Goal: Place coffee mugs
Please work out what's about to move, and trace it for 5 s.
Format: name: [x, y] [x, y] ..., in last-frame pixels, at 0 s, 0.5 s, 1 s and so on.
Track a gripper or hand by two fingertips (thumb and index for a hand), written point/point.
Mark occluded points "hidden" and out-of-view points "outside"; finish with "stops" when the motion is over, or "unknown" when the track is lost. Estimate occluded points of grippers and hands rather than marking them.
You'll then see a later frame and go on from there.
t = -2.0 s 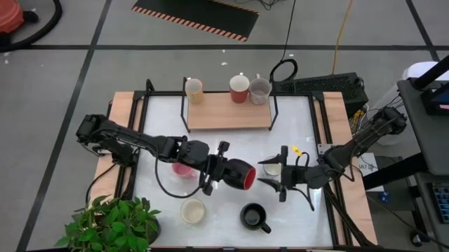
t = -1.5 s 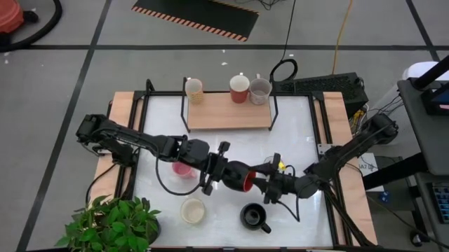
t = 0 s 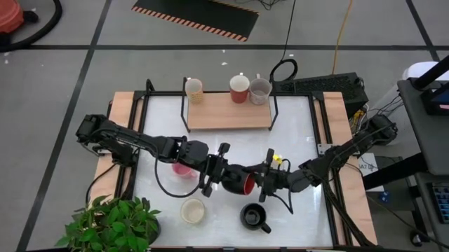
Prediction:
black mug with red interior: [238, 180] [242, 171] [251, 146] [255, 140] [258, 133] [259, 129] [259, 125] [260, 120] [257, 124] [256, 125] [248, 136]
robot's left gripper: [239, 176]/[238, 180] [242, 158]/[241, 167] [240, 175]/[239, 189] [247, 151]/[251, 162] [254, 139]/[260, 147] [248, 124]/[256, 130] [254, 127]/[260, 134] [253, 127]/[259, 134] [250, 129]/[253, 134] [247, 126]/[251, 130] [239, 138]/[242, 144]
robot's right gripper: [242, 170]/[242, 168] [248, 155]/[248, 155] [262, 138]/[262, 138] [267, 133]/[267, 132] [269, 126]/[269, 126] [271, 115]/[271, 115] [269, 115]/[269, 115] [267, 116]/[268, 115] [264, 120]/[265, 119] [263, 121]/[264, 120] [254, 129]/[254, 128]

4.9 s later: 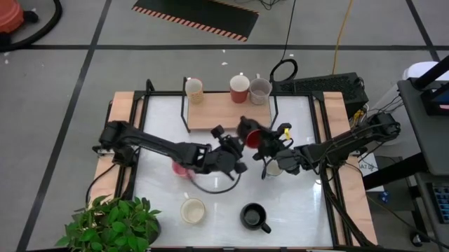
black mug with red interior: [250, 133] [241, 149] [243, 151] [239, 147] [240, 148] [240, 149] [240, 150] [237, 148] [234, 145] [233, 111] [229, 87]
robot's left gripper: [243, 136]/[246, 142] [224, 139]/[226, 146] [223, 141]/[225, 147] [223, 141]/[225, 147] [231, 154]/[231, 161] [238, 149]/[237, 158] [241, 151]/[241, 162] [234, 155]/[232, 161] [229, 157]/[229, 158] [227, 129]/[227, 130] [217, 88]/[217, 89]
robot's right gripper: [257, 127]/[257, 126] [246, 138]/[247, 138] [248, 141]/[248, 140] [245, 140]/[247, 136] [257, 140]/[261, 133] [262, 132]/[266, 125] [265, 128]/[269, 121] stops

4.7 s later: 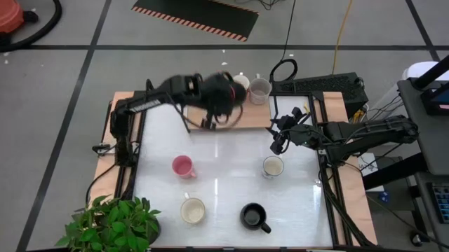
black mug with red interior: [233, 94] [226, 82] [218, 70] [217, 76] [217, 83] [217, 87] [217, 89] stops
human hand: outside outside [178, 248]/[189, 233] [179, 249]/[190, 234] [180, 249]/[192, 233] [182, 248]/[195, 232] [183, 248]/[195, 231] [183, 248]/[192, 231] [182, 248]/[190, 230] [186, 248]/[193, 232] [191, 248]/[198, 234]
robot's left gripper: [227, 107]/[227, 108] [215, 78]/[215, 79] [214, 75]/[214, 76] [215, 89]/[215, 90] [211, 95]/[211, 95] [213, 96]/[213, 98] [216, 97]/[215, 99] [216, 98]/[215, 100] [215, 99]/[215, 101] [215, 97]/[214, 101] [218, 95]/[217, 103]

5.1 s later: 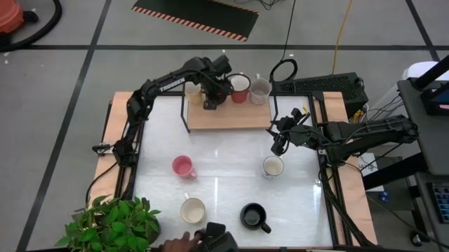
white mug with blue pattern: [272, 167] [272, 167] [272, 167] [272, 167] [272, 167] [272, 167] [272, 167] [272, 167] [272, 167] [271, 163] [257, 149]
robot's left gripper: [218, 95]/[217, 102] [219, 94]/[218, 103] [209, 131]/[209, 141] [222, 176]/[220, 185] [225, 181]/[224, 190] [222, 188]/[221, 198] [225, 186]/[225, 196] [228, 177]/[228, 187] [231, 171]/[230, 180] [233, 155]/[233, 164] [223, 142]/[224, 151]
robot's right gripper: [266, 129]/[270, 122] [266, 131]/[269, 124] [262, 140]/[265, 133] [256, 169]/[256, 160] [245, 190]/[244, 181] [247, 189]/[247, 181] [266, 181]/[267, 173] [280, 184]/[281, 174] [280, 176]/[278, 167] [276, 174]/[275, 170] [259, 159]/[259, 158]

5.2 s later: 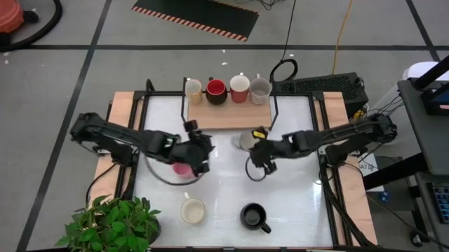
white mug with blue pattern: [246, 141] [213, 133] [202, 115] [201, 115] [200, 114] [199, 113] [198, 114] [195, 115] [194, 116] [194, 116] [194, 112]
robot's left gripper: [212, 137]/[214, 147] [193, 129]/[198, 138] [191, 132]/[196, 141] [187, 138]/[191, 147] [187, 137]/[191, 147] [187, 137]/[191, 147] [187, 138]/[191, 148] [187, 141]/[190, 151] [186, 145]/[189, 155] stops
robot's right gripper: [248, 150]/[248, 150] [219, 142]/[219, 142] [207, 127]/[207, 126] [205, 118]/[205, 118] [202, 123]/[201, 122] [202, 122]/[201, 121] [200, 122]/[199, 119] [196, 120]/[195, 114] [193, 129]/[192, 124] [195, 131]/[195, 130] [195, 119]/[195, 119]

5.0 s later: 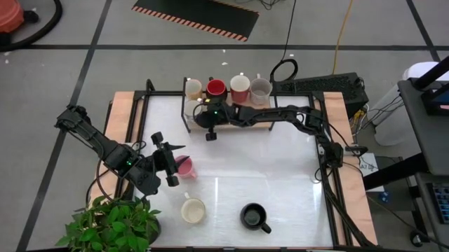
pink mug: [184, 167] [184, 167] hidden hidden [184, 167] [184, 167] [183, 166] [190, 161] [219, 148] [230, 152] [233, 158]
robot's left gripper: [186, 147]/[190, 156] [187, 146]/[191, 156] [197, 151]/[201, 160] [199, 159]/[202, 168] [182, 170]/[186, 178] [183, 170]/[185, 179] [177, 167]/[178, 176] [191, 171]/[191, 172] [220, 156]/[220, 157] [232, 163]/[232, 164] [235, 168]/[235, 170]
robot's right gripper: [195, 119]/[195, 119] [204, 135]/[204, 135] [241, 159]/[241, 159] [264, 153]/[264, 153] [262, 149]/[262, 149] [263, 155]/[263, 155] [264, 156]/[264, 156] [259, 156]/[259, 156] [247, 156]/[247, 155] [245, 166]/[245, 152] [246, 166]/[247, 152]

